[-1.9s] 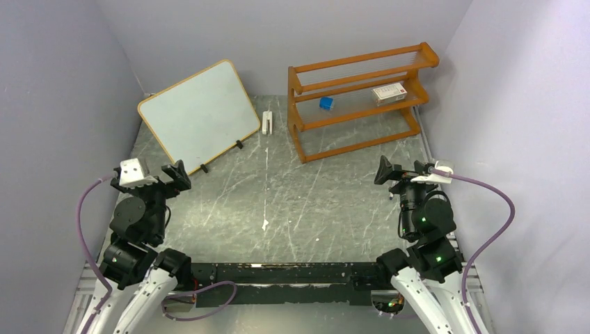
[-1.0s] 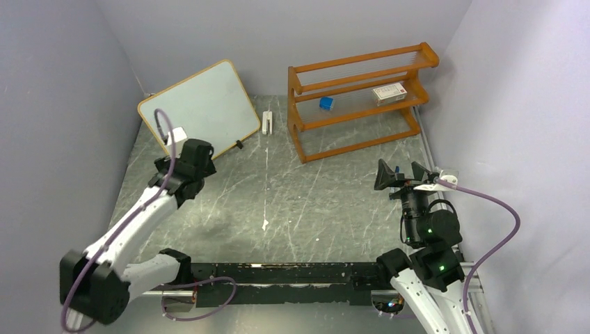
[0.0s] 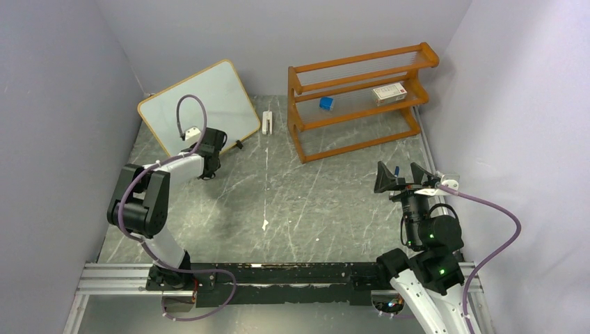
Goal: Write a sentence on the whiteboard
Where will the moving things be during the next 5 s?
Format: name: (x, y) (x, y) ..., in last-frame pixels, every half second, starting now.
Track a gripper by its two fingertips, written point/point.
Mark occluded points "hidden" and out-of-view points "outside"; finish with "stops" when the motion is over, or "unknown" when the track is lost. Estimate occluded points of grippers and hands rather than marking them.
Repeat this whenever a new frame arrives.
yellow-framed whiteboard: (200, 116) (201, 119) (214, 142) (235, 156) (260, 165) (274, 167) (284, 168) stops
robot's left gripper: (200, 171)/(208, 167) (203, 171)/(205, 170) (212, 198)/(214, 197) (231, 215)/(233, 214) (251, 220)/(253, 219) (266, 221)/(268, 220) (270, 221)/(288, 216) (263, 194)/(289, 196) (215, 144)/(246, 148) (188, 135)/(220, 137) (184, 141)/(216, 142)
robot's right gripper: (381, 160)/(412, 161) (382, 162)/(413, 162) (381, 162)/(412, 161) (380, 162)/(411, 161) (380, 162)/(411, 161) (381, 162)/(412, 161) (376, 159)/(407, 159) (367, 147)/(396, 153) (372, 162)/(400, 174) (390, 179)/(409, 196) (387, 183)/(397, 191)

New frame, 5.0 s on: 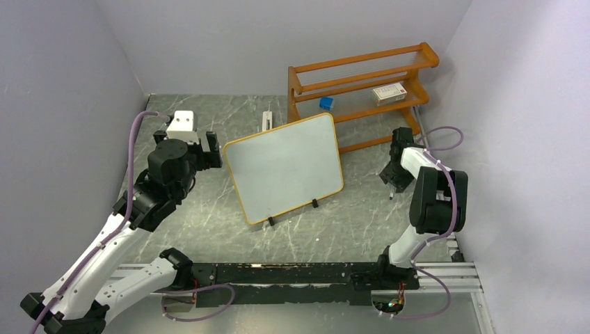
white marker pen: (394, 184) (391, 184) (382, 178) (366, 154) (321, 155) (288, 167) (285, 166) (283, 168) (281, 168) (280, 163) (279, 159)
blue marker cap: hidden hidden hidden hidden (292, 140) (278, 153) (274, 152) (271, 154) (266, 155) (263, 153) (261, 149)
robot's left gripper: (184, 141)/(216, 142) (184, 140)/(216, 141) (200, 139)/(230, 144) (226, 133)/(252, 141) (257, 136)/(276, 142) (268, 141)/(282, 141) (266, 148)/(277, 148) (273, 147)/(274, 147) (266, 152)/(267, 152) (263, 148)/(263, 147) (261, 145)/(261, 144)
robot's right gripper: (387, 183)/(397, 191) (388, 185)/(390, 187) (380, 181)/(381, 181) (362, 153)/(364, 154) (316, 161)/(317, 160) (290, 173)/(292, 172) (286, 169)/(288, 168) (283, 169)/(284, 168) (276, 171)/(291, 162) (285, 161)/(293, 158) (280, 162)/(284, 160)

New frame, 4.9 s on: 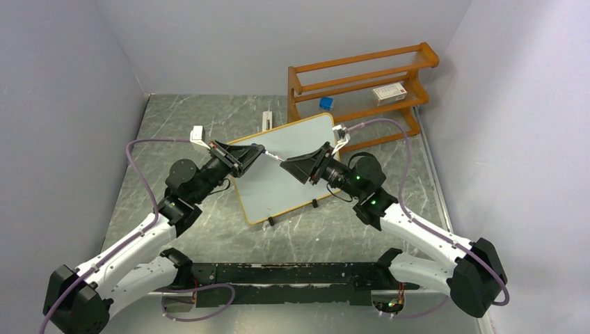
white marker pen: (279, 160) (279, 158) (279, 157) (279, 157) (278, 158) (283, 161) (300, 159) (324, 152) (343, 151) stops
blue marker cap: (261, 149) (261, 149) (261, 149) (260, 149) (257, 148) (250, 141) (251, 147) (258, 165) hidden hidden hidden
robot's left gripper: (261, 146)/(261, 145) (261, 145)/(261, 144) (261, 145)/(261, 144) (261, 145)/(261, 144) (260, 146)/(259, 145) (238, 129)/(237, 129) (249, 137)/(249, 137) (276, 185)/(277, 185) (286, 223)/(287, 224) (284, 237)/(285, 238) (282, 237)/(288, 245)
robot's right gripper: (282, 163)/(286, 159) (280, 159)/(283, 157) (279, 157)/(280, 156) (279, 157)/(279, 156) (280, 159)/(280, 158) (289, 168)/(289, 167) (306, 161)/(307, 160) (329, 153)/(331, 153) (345, 153)/(347, 153) stops

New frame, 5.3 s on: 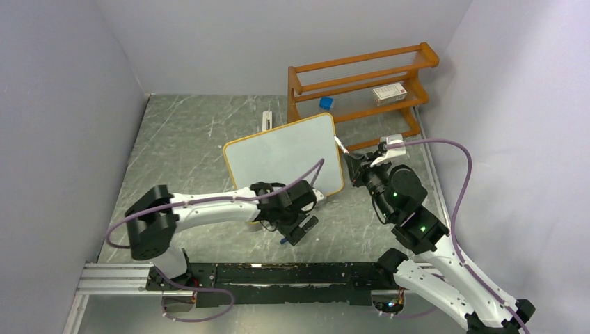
white marker pen: (346, 151) (347, 150) (342, 147) (328, 148) (312, 154) (295, 162) (281, 171) (263, 179) (250, 181) stops
robot's left gripper: (284, 223)/(298, 240) (282, 186)/(303, 205) (242, 135)/(267, 146) (203, 126)/(224, 128) (222, 137)/(233, 140) (236, 143)/(239, 145) (242, 151)/(242, 151) stops
robot's right gripper: (347, 153)/(349, 152) (350, 149)/(352, 148) (344, 148)/(346, 147) (330, 149)/(332, 148) (313, 155)/(314, 154) (298, 162)/(300, 160) (286, 168)/(288, 167) (263, 180)/(265, 178) (243, 181)/(245, 180) stops

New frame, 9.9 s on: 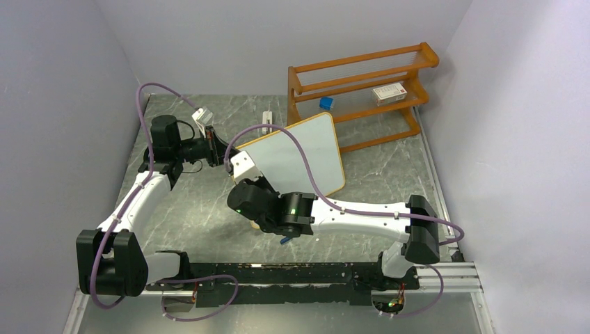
robot's right gripper: (253, 183)/(255, 181) (252, 178)/(254, 177) (251, 176)/(253, 174) (251, 174)/(254, 173) (254, 179)/(256, 178) (256, 183)/(258, 181) (256, 183)/(258, 182) (262, 180)/(264, 179) stops

